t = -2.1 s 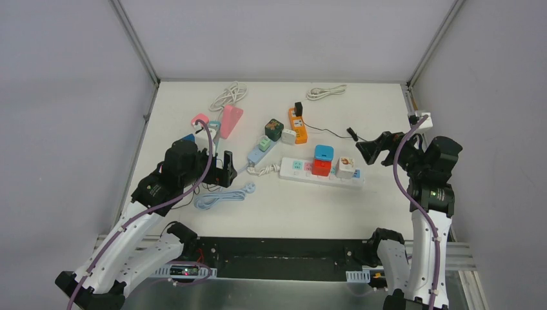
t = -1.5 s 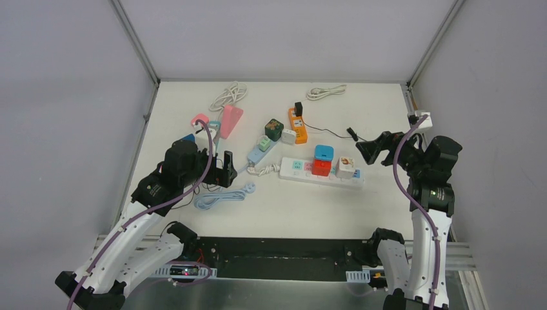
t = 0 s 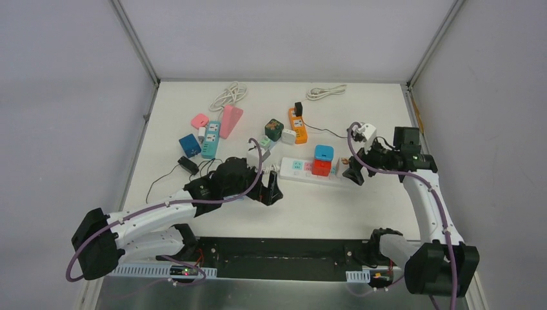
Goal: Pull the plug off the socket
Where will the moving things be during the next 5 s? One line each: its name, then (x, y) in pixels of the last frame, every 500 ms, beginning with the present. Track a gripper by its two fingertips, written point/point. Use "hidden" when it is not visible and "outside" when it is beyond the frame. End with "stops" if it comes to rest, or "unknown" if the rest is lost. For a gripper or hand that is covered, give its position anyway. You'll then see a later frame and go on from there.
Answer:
robot's left gripper: (265, 180)/(282, 195) (258, 184)/(275, 199) (258, 189)/(274, 203) (258, 190)/(274, 203) (258, 191)/(274, 204) (258, 192)/(274, 205) (261, 191)/(275, 206) (267, 185)/(279, 204) stops
robot's right gripper: (343, 173)/(356, 155) (341, 177)/(351, 158) (338, 175)/(347, 154) (339, 179)/(346, 157) (339, 180)/(345, 158) (339, 181)/(345, 158) (339, 182)/(345, 159) (341, 185)/(345, 161) (344, 181)/(347, 157) (344, 183)/(346, 160) (343, 183)/(345, 161)

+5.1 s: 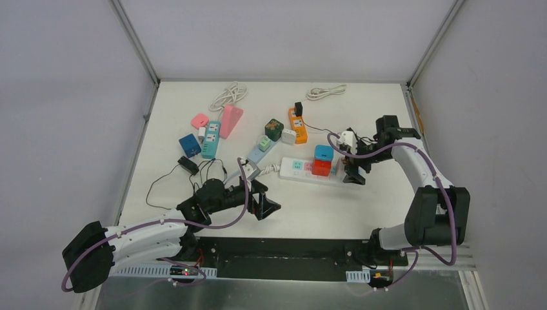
white power strip: (321, 174) (321, 174) (321, 174) (322, 177) (321, 190) (321, 197) stops
white cube adapter: (345, 168) (345, 168) (346, 168) (346, 170) (345, 183) (344, 187) stops
red cube socket: (321, 166) (321, 166) (321, 166) (321, 170) (321, 184) (320, 191) stops
blue square plug: (324, 152) (324, 152) (324, 153) (324, 156) (322, 171) (319, 177) stops
robot's left gripper: (268, 184)/(280, 205) (269, 184)/(280, 205) (269, 184)/(280, 206) (269, 185)/(280, 206) (274, 189)/(284, 212) (282, 191)/(289, 216) (289, 186)/(294, 212) (291, 180)/(297, 206) (289, 179)/(295, 204) (294, 188)/(296, 213) (295, 190)/(297, 211)
robot's right gripper: (344, 180)/(345, 158) (344, 175)/(346, 153) (343, 175)/(344, 157) (344, 175)/(343, 161) (345, 190)/(342, 176) (343, 197)/(338, 182) stops

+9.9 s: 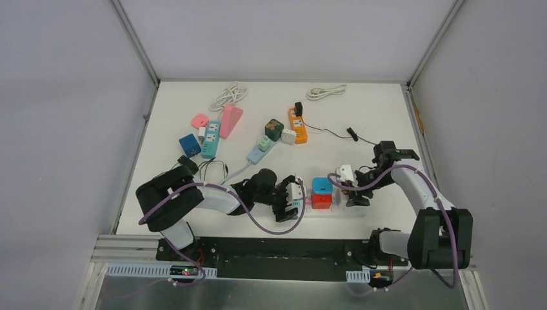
white cube adapter: (348, 196) (345, 194) (350, 196) (352, 196) (354, 194) (363, 181) (368, 147) (348, 123) (344, 119) (346, 116) (352, 115)
robot's left gripper: (297, 191)/(298, 212) (297, 191)/(298, 212) (299, 191)/(300, 212) (300, 191)/(301, 212) (300, 190)/(302, 211) (301, 190)/(304, 210) (298, 187)/(303, 210) (292, 184)/(299, 208) (269, 174)/(282, 196) (261, 178)/(275, 199) (262, 177)/(275, 199)
robot's right gripper: (346, 204)/(342, 189) (345, 202)/(341, 187) (349, 203)/(346, 189) (348, 205)/(345, 190) (352, 204)/(351, 189) (358, 188)/(361, 176) (365, 144)/(374, 140) (338, 117)/(346, 112) (338, 114)/(348, 117) (340, 109)/(350, 114) (346, 109)/(361, 117)

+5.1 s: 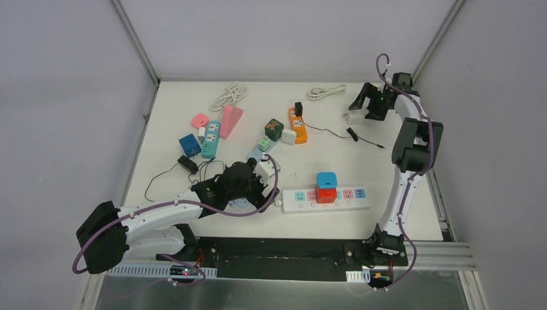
robot's left gripper: (262, 177)/(275, 199) (262, 176)/(276, 198) (266, 177)/(278, 200) (268, 178)/(280, 200) (269, 179)/(280, 202) (270, 180)/(281, 203) (270, 180)/(281, 203) (270, 180)/(281, 203) (270, 180)/(281, 203) (270, 180)/(281, 203) (283, 180)/(289, 206)
robot's right gripper: (350, 108)/(365, 116) (356, 106)/(374, 108) (352, 132)/(368, 121) (335, 172)/(339, 156) (327, 176)/(330, 164) (322, 178)/(327, 167) (323, 185)/(324, 175) (325, 186)/(326, 174) (326, 190)/(326, 179) (325, 186)/(326, 183) (325, 187)/(325, 184)

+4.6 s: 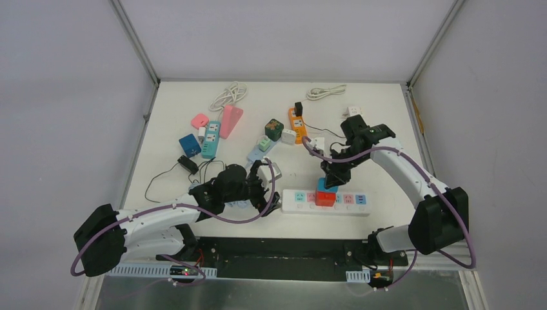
robot's left gripper: (272, 180)/(282, 204) (290, 177)/(295, 203) (312, 173)/(316, 199) (319, 179)/(322, 205) (323, 180)/(326, 201) (325, 185)/(326, 201) stops

